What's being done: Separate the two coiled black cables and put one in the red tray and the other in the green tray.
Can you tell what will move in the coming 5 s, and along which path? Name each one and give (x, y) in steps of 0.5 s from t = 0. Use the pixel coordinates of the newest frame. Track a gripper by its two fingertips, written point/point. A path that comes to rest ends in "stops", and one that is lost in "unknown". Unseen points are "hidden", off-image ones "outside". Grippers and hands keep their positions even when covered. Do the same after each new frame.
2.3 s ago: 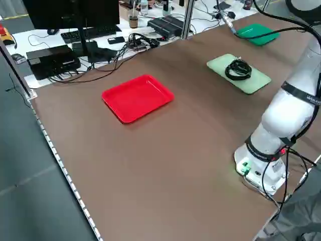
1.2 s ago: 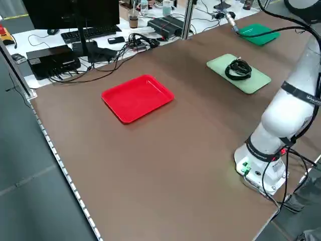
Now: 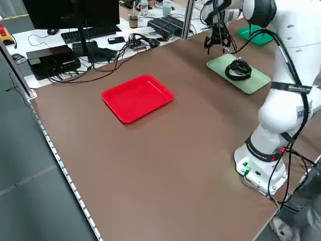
large coiled black cable: (238, 71) (238, 71) (238, 71) (237, 70) (237, 68) (240, 60) (244, 50) (252, 32) (259, 20) (260, 18) (260, 18)
small coiled black cable: (240, 66) (240, 66) (240, 66) (239, 66) (239, 64) (241, 56) (243, 49) hidden hidden hidden hidden
black robot gripper: (208, 54)/(224, 53) (213, 63)/(228, 61) (218, 70)/(232, 67) (222, 72)/(230, 70) (226, 71)/(229, 70) (230, 61)/(232, 60) (234, 50)/(237, 49) (242, 33)/(245, 32) (248, 21)/(250, 20) (250, 19)/(252, 18) (249, 19)/(252, 18)

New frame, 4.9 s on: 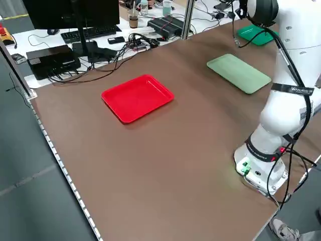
large coiled black cable: (260, 18) hidden hidden hidden hidden (213, 35) (197, 46) (170, 64) (148, 81) (144, 90) (144, 93)
black robot gripper: (249, 19)/(252, 18) (249, 19)/(252, 18) (249, 18)/(252, 17) (245, 19)/(248, 18) (228, 25)/(231, 24) (211, 30)/(214, 29) (187, 43)/(190, 42) (159, 61)/(162, 60) (136, 78)/(139, 77) (132, 84)/(137, 81) (130, 64)/(143, 61)

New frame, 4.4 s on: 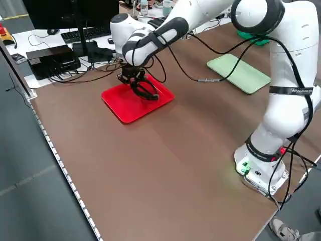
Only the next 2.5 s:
black robot gripper: (132, 87)/(136, 85) (130, 68)/(141, 65) (128, 49)/(147, 45) (156, 26)/(174, 23) (165, 9)/(181, 5) (167, 7)/(182, 3)

